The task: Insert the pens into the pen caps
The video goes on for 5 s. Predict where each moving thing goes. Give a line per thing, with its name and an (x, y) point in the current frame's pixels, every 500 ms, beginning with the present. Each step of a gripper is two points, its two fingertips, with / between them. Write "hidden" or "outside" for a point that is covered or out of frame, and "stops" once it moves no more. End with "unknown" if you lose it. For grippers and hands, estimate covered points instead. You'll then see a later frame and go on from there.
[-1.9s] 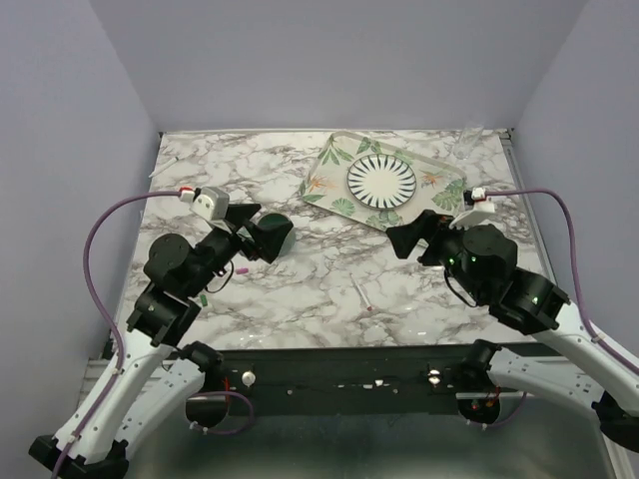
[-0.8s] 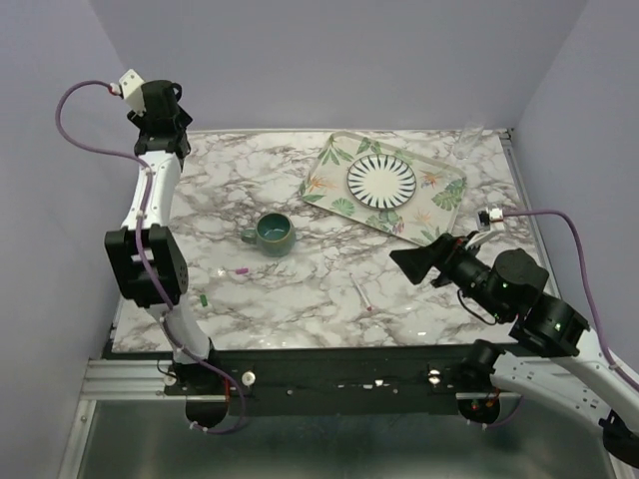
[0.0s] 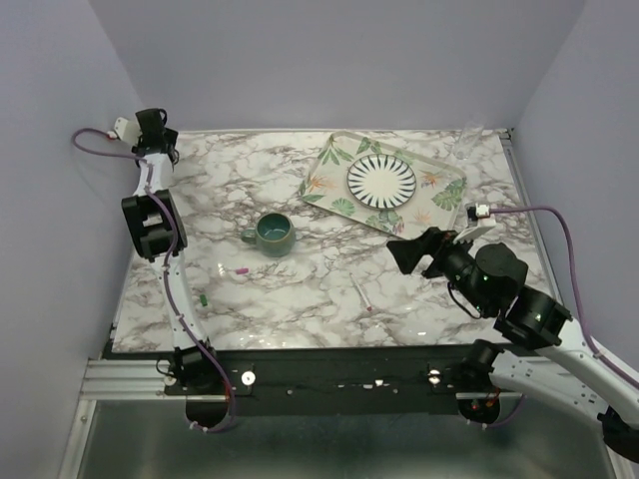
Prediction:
white pen with green tip: hidden hidden hidden hidden (172, 179) hidden hidden hidden (276, 165) (336, 211) (359, 228)
robot's left gripper: (159, 150)/(163, 136) (164, 158)/(167, 144) (171, 166)/(174, 152) (194, 192)/(199, 178) (174, 167)/(181, 155) (175, 191)/(180, 182) (176, 192)/(180, 186) (184, 207)/(184, 207) (243, 179)/(243, 179) (344, 236)/(344, 236) (356, 246)/(356, 246)
robot's right gripper: (390, 241)/(419, 239) (392, 236)/(421, 235) (399, 234)/(428, 233) (413, 241)/(440, 238) (421, 254)/(443, 249) (426, 251)/(449, 245) (428, 249)/(452, 242) (430, 250)/(453, 244) (388, 233)/(414, 231) (368, 229)/(387, 224) (350, 231)/(357, 227)

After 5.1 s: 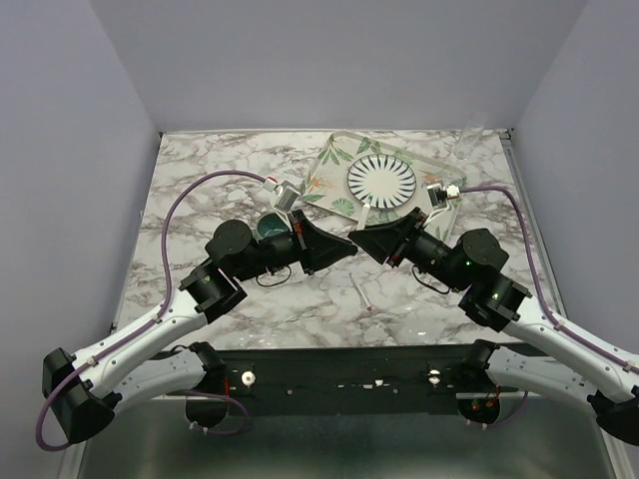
white pen with green tip: (360, 229) (361, 230) (370, 229) (395, 235) (400, 250) (403, 252) (423, 254) (430, 254) (434, 254) (437, 254) (439, 255)
robot's left gripper: (356, 245)/(356, 245) (356, 245)/(356, 245) (341, 239)/(359, 251) (240, 236)/(260, 215) (196, 263)/(204, 235) (186, 285)/(198, 267) (204, 294)/(217, 284) (199, 296)/(209, 290) (208, 294)/(212, 291) (201, 259)/(216, 253) (196, 252)/(211, 260)
robot's right gripper: (350, 232)/(355, 229) (350, 237)/(351, 235) (359, 233)/(359, 233) (389, 242)/(389, 242) (393, 254)/(393, 254) (393, 256)/(393, 256) (414, 258)/(414, 258) (418, 258)/(418, 258) (422, 255)/(422, 255) (426, 258)/(426, 258) (431, 257)/(431, 257)

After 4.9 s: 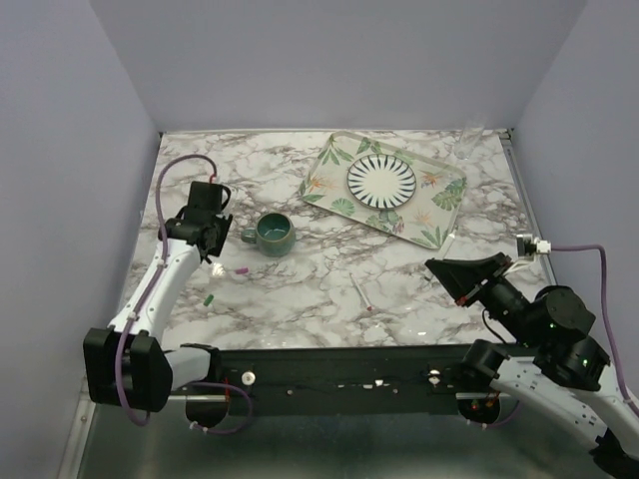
white pen with green tip: (440, 255) (433, 251) (442, 253) (451, 250) (454, 249) (415, 253) (356, 265) (323, 267) (304, 265) (299, 265) (299, 268)
green pen cap: (209, 299) (209, 299) (209, 299) (213, 300) (227, 285) hidden (292, 218) (291, 220) (289, 223) (288, 231) (289, 243)
robot's left gripper: (194, 240)/(210, 246) (209, 280)/(220, 289) (203, 295)/(215, 305) (210, 298)/(213, 300) (232, 289)/(232, 289) (247, 237)/(247, 237) (287, 212)/(287, 212) (289, 207)/(289, 207) (288, 218)/(288, 218) (288, 227)/(288, 227) (290, 238)/(290, 238)
robot's right gripper: (430, 258)/(430, 258) (425, 254)/(425, 254) (430, 255)/(430, 255) (442, 253)/(442, 253) (442, 254)/(442, 254) (410, 259)/(410, 259) (347, 275)/(347, 275) (313, 282)/(313, 282) (300, 276)/(300, 276) stops

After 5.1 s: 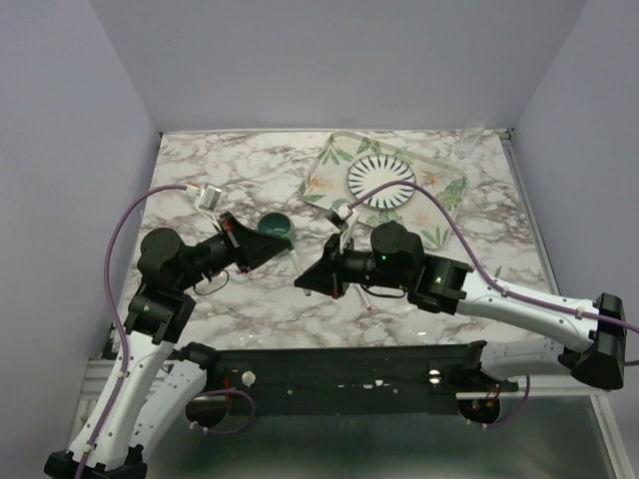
white pen with green tip: (299, 268) (300, 265) (304, 263) (300, 274) (294, 283) (293, 284) (292, 281) (292, 274) (293, 266) (297, 263) (301, 260)
green pen cap: (290, 245) (290, 243) (296, 240) (292, 252) (285, 261) (284, 262) (281, 259) (278, 251) (276, 244) (280, 240) (284, 236)
robot's left gripper: (290, 239)/(290, 239) (290, 243)/(295, 248) (284, 233)/(290, 246) (283, 224)/(287, 242) (286, 232)/(289, 246) (288, 244)/(288, 246) (289, 248)/(289, 248) (284, 239)/(284, 239) (280, 232)/(280, 232) (278, 228)/(278, 228) (286, 222)/(286, 222)
robot's right gripper: (298, 278)/(298, 278) (299, 270)/(299, 270) (302, 274)/(302, 274) (296, 287)/(296, 287) (292, 294)/(292, 294) (291, 295)/(291, 295) (293, 290)/(293, 290) (290, 280)/(290, 280) (293, 270)/(293, 270) (293, 265)/(293, 265) (297, 265)/(297, 265)

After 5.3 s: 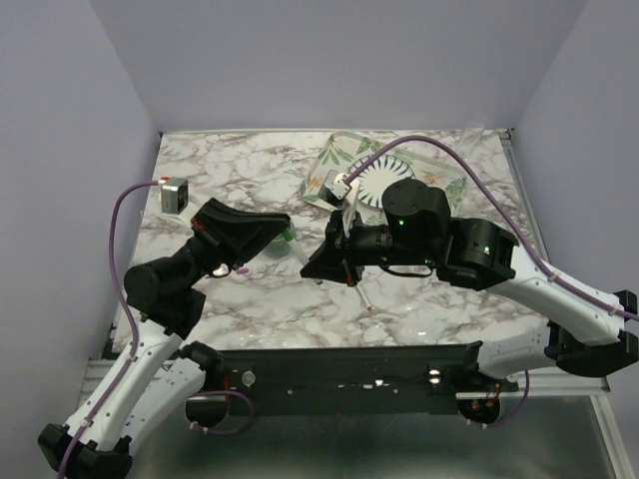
white pen with green tip: (304, 258) (319, 254) (324, 230) (331, 247) hidden hidden (327, 298) stops
green pen cap: (287, 234) (302, 230) (318, 205) (330, 223) hidden hidden (324, 279) stops
white pen with pink tip: (361, 292) (361, 292) (361, 292) (361, 292) (361, 292) (361, 292) (361, 292) (361, 292) (361, 292) (349, 286) (335, 279)
robot's left gripper: (292, 220)/(292, 220) (306, 218)/(306, 218) (307, 201)/(307, 208) (296, 186)/(311, 210) (247, 225)/(280, 236) (200, 228)/(236, 230) (200, 229)/(238, 232) (198, 230)/(236, 232) (198, 230)/(236, 232) (228, 233)/(258, 237) (301, 253)/(315, 257)
robot's right gripper: (303, 263)/(303, 263) (315, 255)/(315, 255) (301, 236)/(301, 236) (332, 256)/(332, 256) (332, 286)/(332, 286) (329, 302)/(330, 302) (329, 305)/(335, 305) (340, 284)/(349, 282) (356, 292)/(365, 288) (360, 288)/(360, 288) (334, 262)/(334, 262)

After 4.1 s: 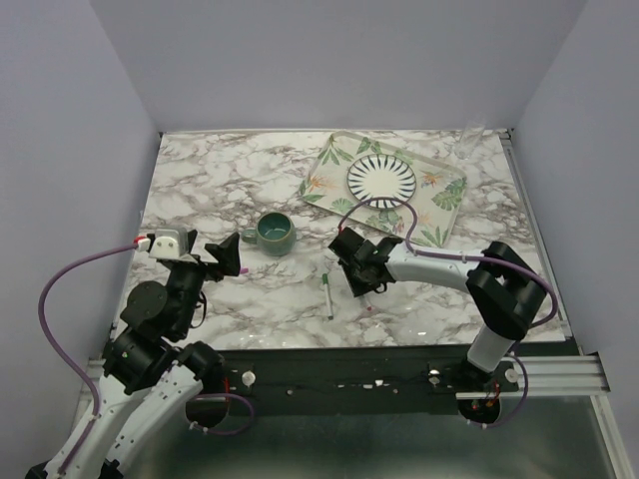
white pen with pink tip: (361, 292) (347, 285) (334, 278) (321, 271) (322, 271) (323, 271) (330, 269) (350, 265) (370, 267) stops
robot's left gripper: (198, 230)/(236, 232) (240, 236)/(267, 240) (305, 253)/(318, 257) (317, 255)/(322, 257) (323, 259)/(323, 259) (323, 258)/(323, 258) (305, 253)/(318, 253) (247, 259)/(256, 242) (228, 284)/(229, 270) (235, 280)/(235, 267) (235, 275)/(235, 261)
robot's right gripper: (357, 291)/(363, 289) (359, 284)/(359, 284) (330, 264)/(330, 264) (320, 270)/(320, 270) (317, 282)/(322, 278) (315, 289)/(319, 285) (325, 286)/(325, 286) (345, 277)/(345, 277) (366, 280)/(366, 280) stops

